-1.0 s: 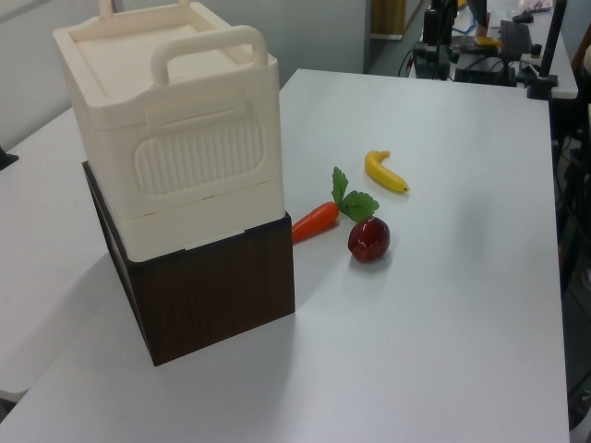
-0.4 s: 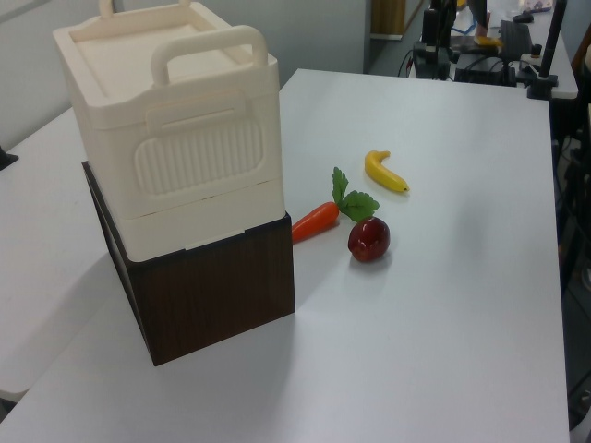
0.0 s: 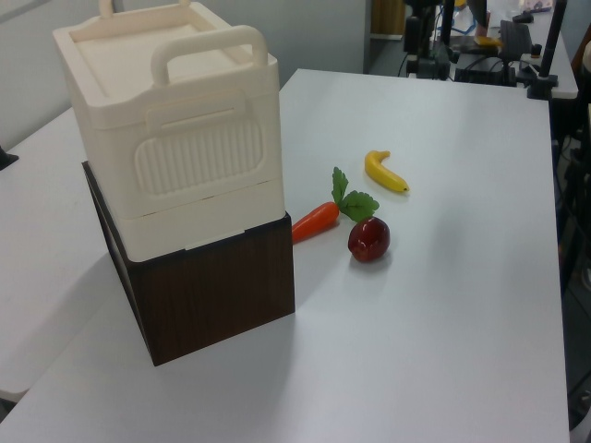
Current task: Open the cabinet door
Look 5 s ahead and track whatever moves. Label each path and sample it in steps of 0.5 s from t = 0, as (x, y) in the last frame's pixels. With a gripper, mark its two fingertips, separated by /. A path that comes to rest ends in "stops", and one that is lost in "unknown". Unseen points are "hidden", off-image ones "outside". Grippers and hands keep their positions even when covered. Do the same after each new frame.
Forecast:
gripper: (425, 58)/(414, 73) (369, 65)/(363, 83) (319, 92)/(323, 112) (291, 111)/(306, 133) (281, 105)/(297, 126) (274, 118)/(284, 132) (273, 127)/(282, 139) (275, 129)/(279, 135) (275, 129)/(278, 133) (281, 128)/(284, 132) (300, 121)/(303, 125)

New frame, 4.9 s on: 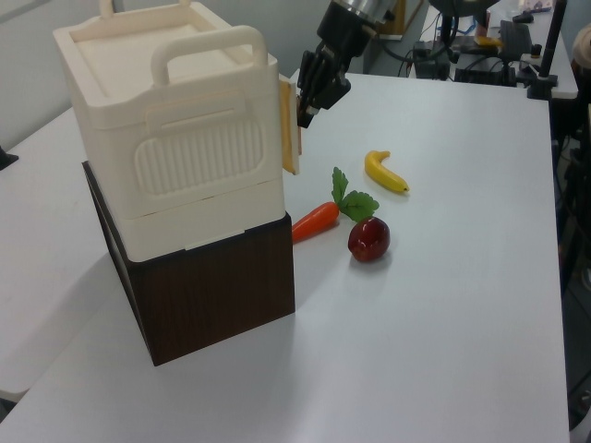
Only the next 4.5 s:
cream cabinet door: (259, 104) (266, 102) (269, 100) (271, 100) (272, 99) (278, 92) (284, 77) (273, 64) (263, 60) (267, 61)
gripper: (298, 122)/(301, 126) (332, 102)/(342, 113) (341, 50)/(356, 68) (315, 50)/(333, 69) (297, 73)/(306, 95) (309, 78)/(312, 99) (330, 56)/(325, 75) (355, 60)/(347, 78) (388, 81)/(376, 100) (420, 78)/(407, 97)

